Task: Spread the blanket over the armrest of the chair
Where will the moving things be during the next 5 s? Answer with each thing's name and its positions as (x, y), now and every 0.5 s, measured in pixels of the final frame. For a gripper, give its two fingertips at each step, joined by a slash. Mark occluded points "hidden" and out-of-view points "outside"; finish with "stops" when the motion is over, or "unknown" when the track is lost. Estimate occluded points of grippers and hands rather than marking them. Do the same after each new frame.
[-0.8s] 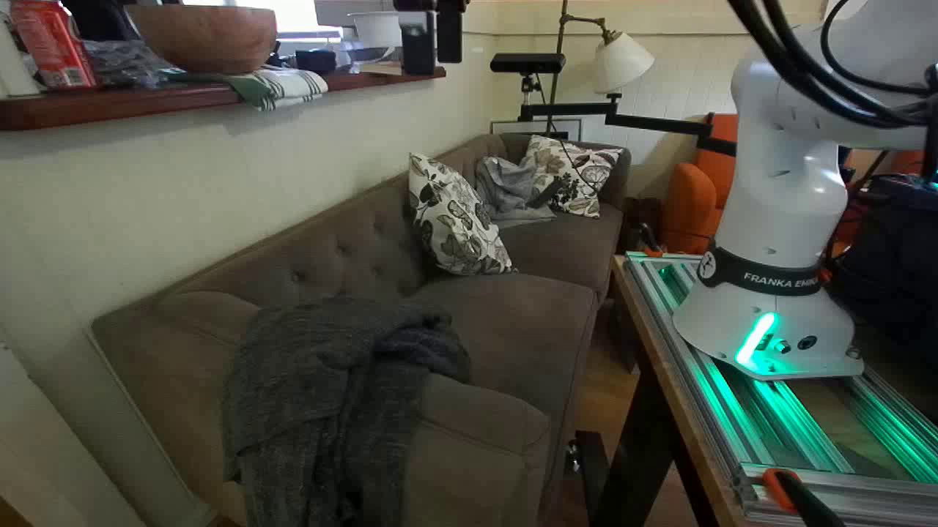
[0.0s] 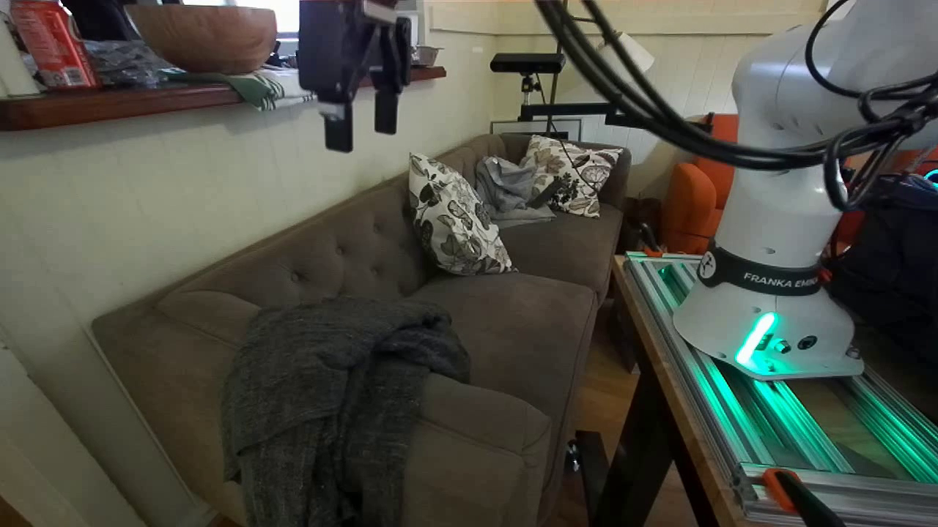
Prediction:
dark grey blanket: (336, 403) (336, 403) (336, 403) (336, 403) (336, 403) (336, 403) (334, 403) (322, 397) (281, 374) (249, 365) (252, 384)
gripper: (382, 135)/(339, 151) (346, 227)/(303, 250) (346, 261)/(306, 284) (358, 276)/(320, 301) (381, 315)/(348, 344) (367, 338)/(344, 360) (353, 343)/(346, 348) (306, 303)/(301, 306) (194, 200)/(186, 201) (128, 191)/(119, 192) (142, 232)/(119, 237)

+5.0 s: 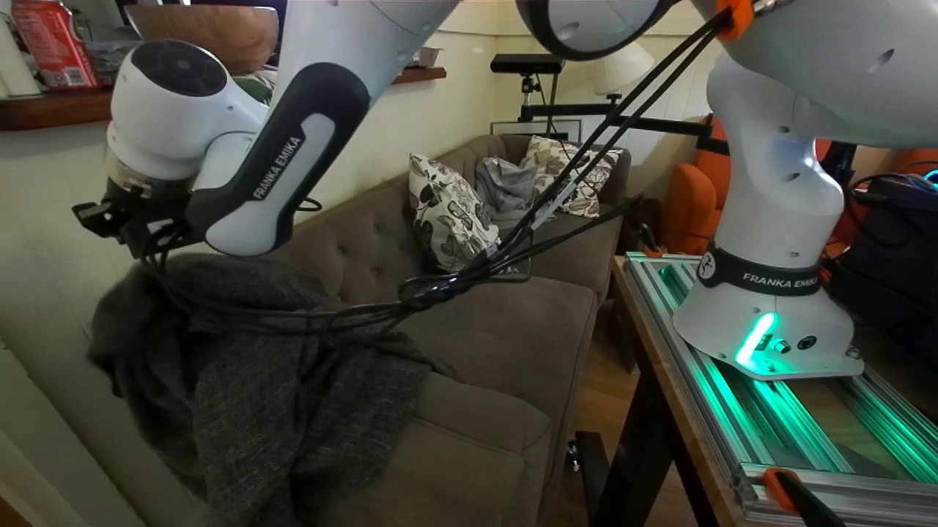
dark grey blanket: (252, 384) (262, 388) (262, 388) (262, 388) (262, 388) (262, 388) (265, 386) (300, 390) (344, 402) (344, 414) (336, 419)
gripper: (142, 232)/(119, 237) (199, 224)/(147, 241) (270, 230)/(216, 255) (331, 273)/(284, 301) (322, 328)/(285, 349) (304, 353)/(295, 358) (329, 337)/(327, 338) (457, 312)/(456, 314) (613, 310)/(612, 311) (601, 297)/(590, 309) (468, 244)/(425, 250)

